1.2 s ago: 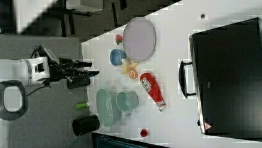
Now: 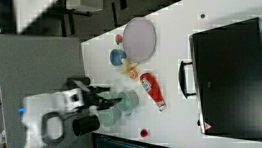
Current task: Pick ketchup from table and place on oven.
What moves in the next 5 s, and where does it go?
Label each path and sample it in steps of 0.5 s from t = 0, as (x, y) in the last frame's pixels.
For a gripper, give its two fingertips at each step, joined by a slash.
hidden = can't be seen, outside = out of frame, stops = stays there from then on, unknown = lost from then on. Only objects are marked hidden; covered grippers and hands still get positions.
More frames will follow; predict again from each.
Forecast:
red plush ketchup bottle: (152, 90) (152, 90) (152, 90) (143, 90) (122, 89) (101, 88) (90, 84) (100, 75) (139, 73) (178, 71) (214, 69)
black two-finger robot gripper: (110, 89)/(122, 99) (126, 89)/(137, 96) (142, 89)/(152, 93) (143, 89)/(152, 91) (123, 89)/(132, 91) (104, 89)/(112, 91) (95, 86)/(103, 88) (105, 81)/(115, 82) (142, 81)/(152, 82) (178, 81)/(188, 83) (210, 80)/(222, 83)

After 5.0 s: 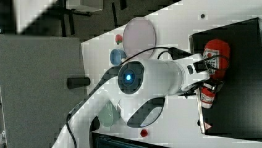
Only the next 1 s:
black two-finger robot gripper: (211, 81)/(222, 83) (202, 76)/(219, 79) (180, 67)/(205, 77)

